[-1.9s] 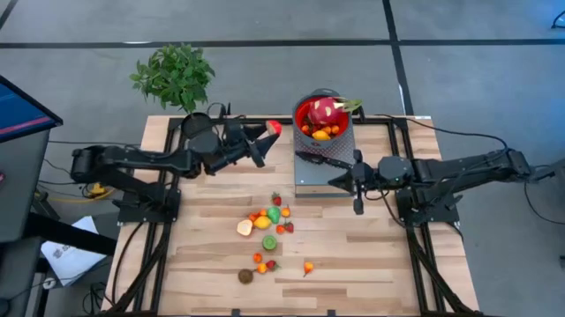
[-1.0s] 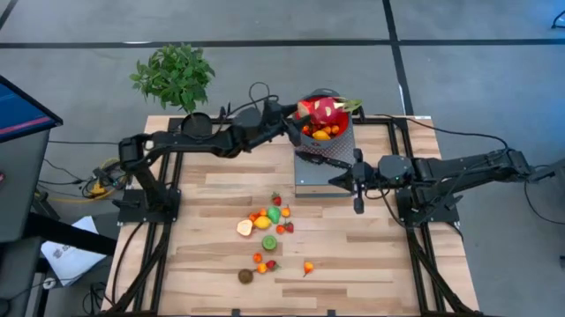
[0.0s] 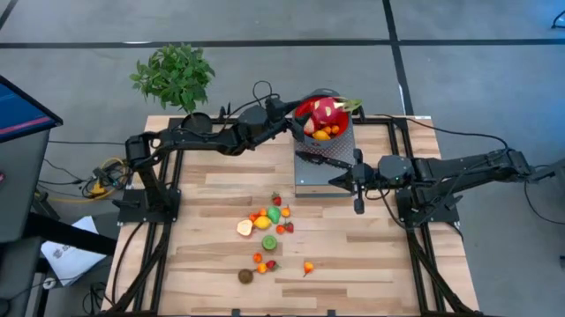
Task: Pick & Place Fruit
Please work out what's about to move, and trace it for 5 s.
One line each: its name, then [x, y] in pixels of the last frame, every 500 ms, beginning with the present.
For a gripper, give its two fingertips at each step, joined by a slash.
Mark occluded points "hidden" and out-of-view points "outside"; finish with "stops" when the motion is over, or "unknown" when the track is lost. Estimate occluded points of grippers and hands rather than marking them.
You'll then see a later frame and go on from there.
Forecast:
robot's left gripper: [301, 103]/[313, 113] [300, 100]/[311, 109] [288, 112]/[295, 119] [282, 138]/[285, 142] [276, 160]/[277, 166] [266, 176]/[266, 182] [258, 186]/[258, 193] [259, 187]/[258, 193] [260, 196]/[260, 202] [255, 205]/[255, 212] [259, 221]/[259, 227]

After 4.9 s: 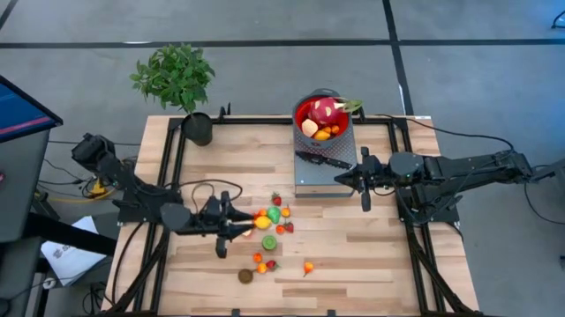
robot's left gripper: [257, 218]/[257, 224] [260, 231]/[259, 233] [263, 241]/[263, 241] [259, 225]/[259, 225] [251, 227]/[251, 227] [252, 225]/[252, 225] [252, 217]/[254, 222] [252, 205]/[257, 222] [251, 207]/[257, 227] [240, 212]/[247, 230] [241, 213]/[248, 230]

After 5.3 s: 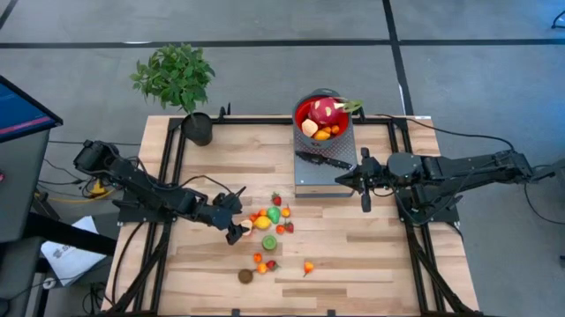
robot's left gripper: [242, 214]/[249, 230] [250, 220]/[255, 238] [250, 217]/[255, 236] [240, 214]/[245, 233] [240, 213]/[246, 232] [244, 219]/[250, 238] [245, 219]/[250, 238] [246, 223]/[250, 237] [246, 225]/[250, 238] [246, 226]/[250, 240] [251, 221]/[255, 234]

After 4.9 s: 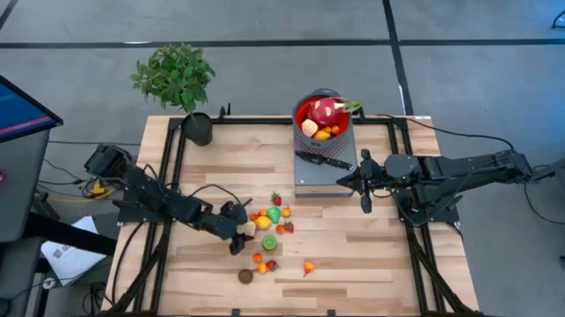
red apple half: [247, 229] [252, 207] [250, 183] [253, 156] [271, 141] [289, 126] [305, 114] [308, 111] [310, 114] [315, 122] [320, 130]
robot's left gripper: [250, 224]/[254, 237] [252, 200]/[257, 212] [250, 179]/[254, 188] [249, 152]/[254, 161] [264, 139]/[271, 149] [289, 118]/[296, 127] [305, 112]/[313, 121] stops
robot's right gripper: [337, 182]/[337, 182] [337, 182]/[337, 182] [337, 182]/[337, 182] [337, 182]/[337, 182] [334, 179]/[334, 179] [335, 152]/[335, 152] [337, 136]/[337, 135] [331, 138]/[331, 138] stops

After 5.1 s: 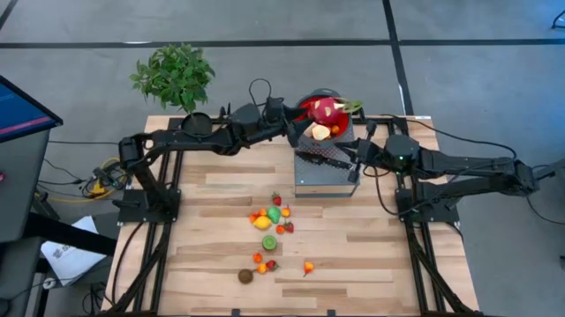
robot's left gripper: [309, 110]/[315, 119] [311, 123]/[314, 132] [299, 154]/[300, 161] [272, 182]/[272, 188] [266, 185]/[266, 190] [266, 188]/[266, 193] [266, 195]/[265, 200] [260, 219]/[257, 224] [261, 213]/[259, 219] [261, 224]/[261, 224] [260, 223]/[260, 223]
robot's right gripper: [334, 144]/[334, 144] [334, 162]/[334, 162] [334, 178]/[334, 178] [334, 179]/[334, 179] [334, 179]/[334, 179] [334, 184]/[334, 184] [336, 194]/[336, 194] [338, 200]/[338, 200] [342, 211]/[342, 211] stops

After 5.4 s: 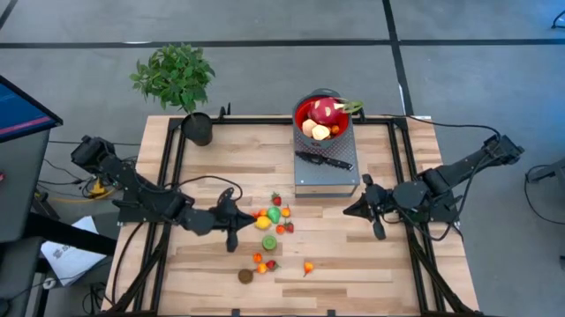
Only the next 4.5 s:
robot's left gripper: [257, 219]/[257, 219] [257, 216]/[257, 217] [257, 216]/[257, 217] [257, 214]/[258, 218] [257, 200]/[261, 219] [257, 206]/[260, 226] [248, 213]/[251, 228] [247, 215]/[251, 229] [248, 213]/[253, 226] [248, 209]/[255, 222]

